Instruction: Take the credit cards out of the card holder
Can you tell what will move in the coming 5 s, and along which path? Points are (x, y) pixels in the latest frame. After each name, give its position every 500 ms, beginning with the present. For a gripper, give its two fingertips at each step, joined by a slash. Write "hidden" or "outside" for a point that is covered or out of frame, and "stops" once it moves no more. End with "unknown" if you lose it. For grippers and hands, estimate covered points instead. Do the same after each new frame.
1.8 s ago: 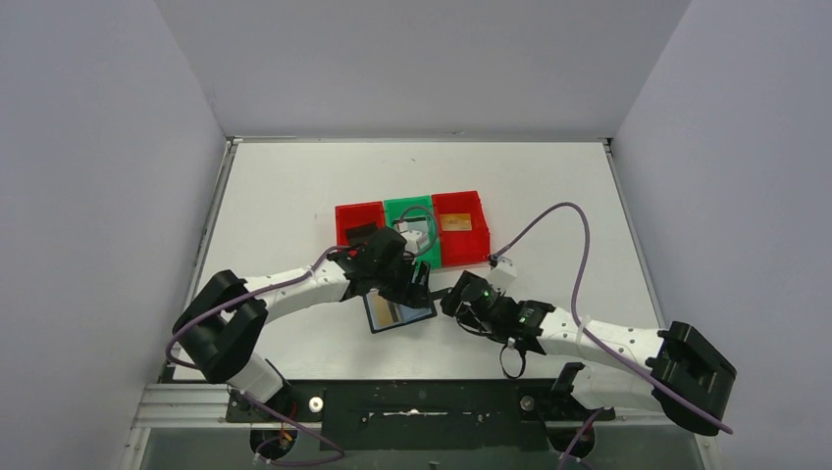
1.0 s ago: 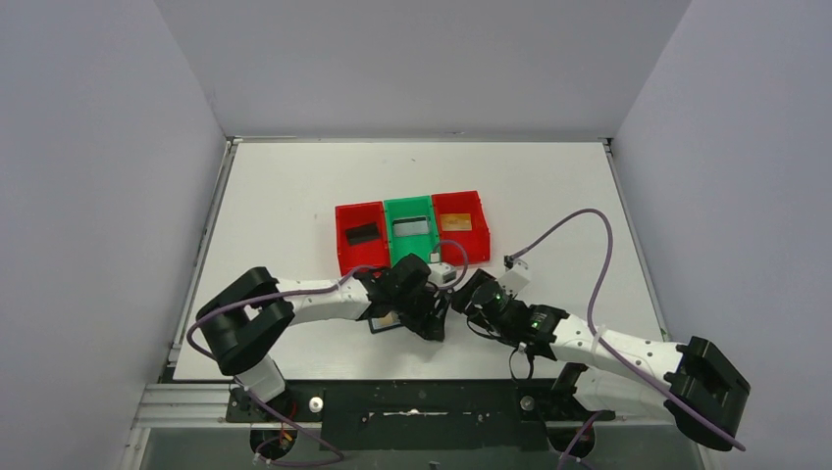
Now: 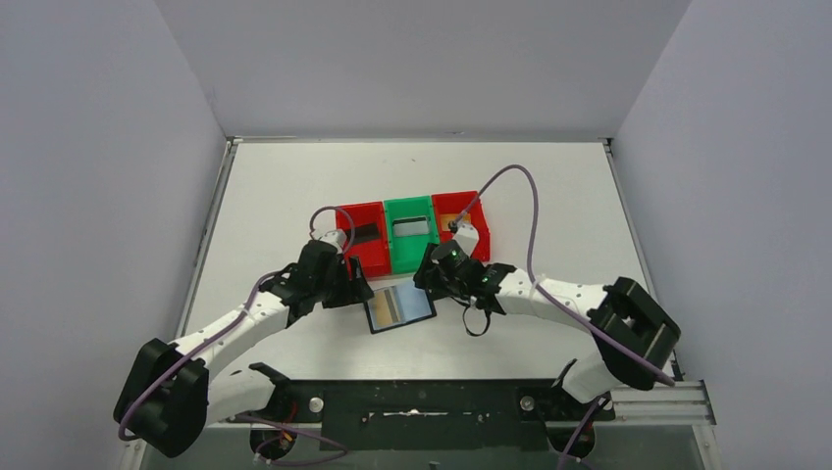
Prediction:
black card holder with blue sleeves: (399, 308) (397, 312) (394, 316) (391, 321) (391, 321) (392, 322) (393, 325) (394, 326) (396, 326) (400, 327) (403, 328)
gold credit card with black stripe: (383, 309) (381, 312) (378, 316) (376, 319) (376, 319) (377, 321) (378, 323) (379, 325) (380, 326) (385, 326) (391, 326)
robot's left gripper: (354, 296)/(372, 293) (362, 307)/(378, 303) (369, 312)/(382, 309) (364, 306)/(377, 304) (364, 313)/(377, 311) (366, 314)/(376, 312) (369, 321)/(376, 319) (371, 323)/(379, 322) stops
robot's right gripper: (416, 277)/(434, 281) (409, 282)/(424, 283) (412, 305)/(432, 306) (393, 289)/(408, 291) (378, 305)/(386, 308) (380, 312)/(388, 315) (382, 311)/(391, 313) (381, 314)/(390, 317) (385, 320)/(393, 323) (394, 322)/(396, 323) (396, 321)/(396, 321)

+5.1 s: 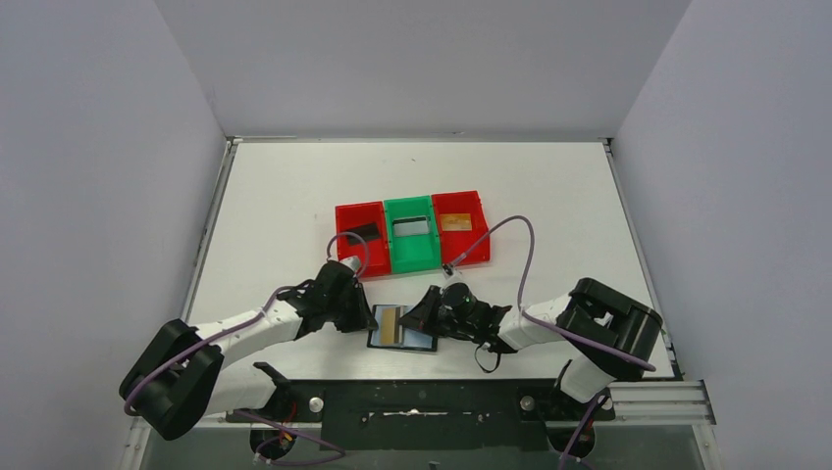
gold credit card with black stripe: (393, 326) (398, 327) (405, 326) (406, 326) (405, 325) (402, 323) (425, 308) (466, 258) (466, 228) (454, 222) hidden
robot's left gripper: (375, 326)/(377, 326) (376, 325)/(377, 325) (371, 324)/(376, 323) (375, 311)/(386, 310) (389, 333)/(391, 333) (389, 333)/(389, 333) (386, 331)/(387, 331) (364, 282)/(383, 280) (308, 262)/(340, 258) (291, 261)/(328, 258) (286, 257)/(324, 253)
robot's right gripper: (399, 322)/(399, 322) (409, 324)/(409, 324) (418, 321)/(418, 321) (417, 322)/(417, 322) (415, 320)/(415, 321) (409, 320)/(409, 320) (431, 308)/(431, 308) (471, 258)/(471, 258) (481, 215)/(481, 215) (465, 219)/(465, 219) (461, 224)/(461, 224)

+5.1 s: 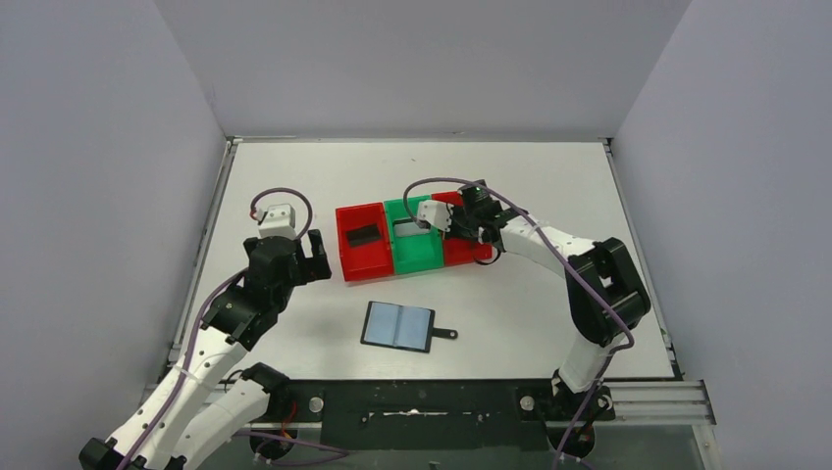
robot's left gripper: (286, 257)/(324, 253) (284, 257)/(322, 253) (285, 257)/(322, 253) (286, 257)/(323, 253) (275, 258)/(313, 250) (260, 257)/(299, 246) stops
robot's right gripper: (460, 224)/(460, 224) (456, 218)/(456, 217) (455, 225)/(457, 211) (448, 203)/(472, 186) (388, 280)/(422, 281) (367, 301)/(401, 303) (358, 310)/(392, 310) (363, 317)/(395, 317) (373, 319)/(400, 319) (384, 319)/(398, 319) (383, 320)/(405, 316)

